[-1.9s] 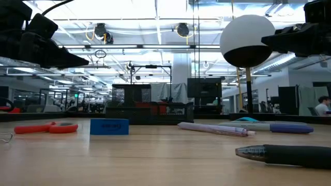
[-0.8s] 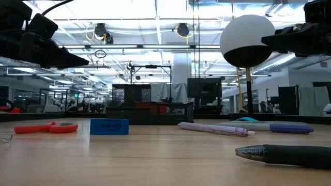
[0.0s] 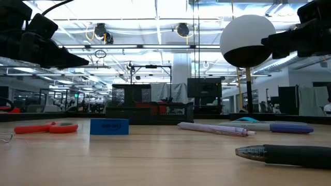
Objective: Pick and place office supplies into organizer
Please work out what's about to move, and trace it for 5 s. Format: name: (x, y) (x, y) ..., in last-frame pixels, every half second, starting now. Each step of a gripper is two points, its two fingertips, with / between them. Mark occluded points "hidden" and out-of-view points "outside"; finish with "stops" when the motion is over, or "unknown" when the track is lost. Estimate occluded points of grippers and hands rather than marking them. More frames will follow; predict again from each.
robot's right gripper: (270, 45)/(264, 48) (270, 45)/(264, 48) (263, 20)/(259, 24) outside outside outside outside outside (265, 34)/(265, 36) (274, 64)/(274, 65) (277, 85)/(277, 85)

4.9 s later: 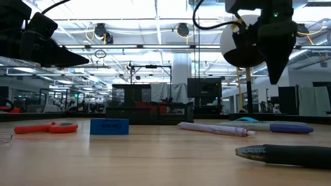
robot's right gripper: (276, 80)/(276, 81) (280, 98)/(280, 99) (271, 108)/(271, 109) (259, 110)/(259, 110) (260, 111)/(259, 110) (265, 120)/(265, 119) (264, 121)/(263, 120) (255, 121)/(254, 120) (247, 120)/(247, 120) (264, 122)/(263, 121) (268, 122)/(267, 121)

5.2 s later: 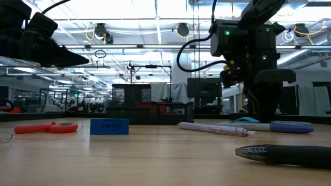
gray marker: (275, 124) (275, 124) (228, 82) (197, 48) (179, 23) (172, 12) (172, 11) stops
robot's left gripper: (88, 61)/(84, 59) (88, 61)/(84, 59) (88, 61)/(84, 59) (88, 61)/(84, 59) (88, 59)/(84, 57) (88, 30)/(86, 23) (101, 19)/(99, 11) (149, 8)/(148, 0) outside outside (177, 2)/outside
robot's right gripper: (269, 121)/(268, 121) (271, 121)/(270, 121) (211, 66)/(210, 67) (171, 5)/(171, 6) (172, 11)/(172, 12) (171, 12)/(172, 14) (171, 10)/(171, 11) (171, 9)/(171, 10) stops

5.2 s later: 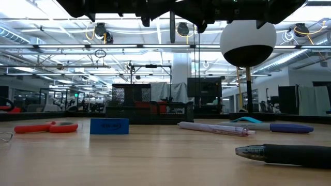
gray marker: (172, 9) (172, 10) (165, 2) (167, 1) (170, 2) (170, 2) (170, 1) (171, 3) (173, 11) (175, 20) (174, 29)
robot's left gripper: (177, 2)/outside outside outside outside outside outside outside outside outside (176, 5)/outside outside
robot's right gripper: (171, 7)/(171, 8) (171, 8)/(171, 11) outside (183, 16)/(180, 6) (177, 15)/(174, 5) (179, 6)/outside (172, 18)/(169, 7) (168, 22)/(166, 10) (165, 19)/(164, 15) (171, 12)/(170, 8) (168, 31)/(169, 30)

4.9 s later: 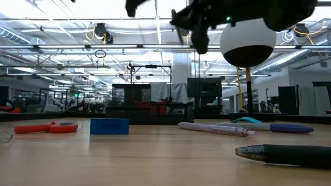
gray marker: (177, 26) (162, 40) (146, 53) (143, 56) (142, 56) (147, 63) (149, 79) (134, 101) (137, 101) stops
robot's right gripper: (171, 25)/(172, 22) (166, 19)/(166, 21) (147, 37)/(147, 39) (144, 42)/(144, 43) (144, 40)/(144, 41) (150, 52)/(150, 52) (154, 58)/(154, 59) (154, 58)/(155, 60) (155, 48)/(156, 50) (170, 26)/(170, 29) (180, 5)/(179, 8)

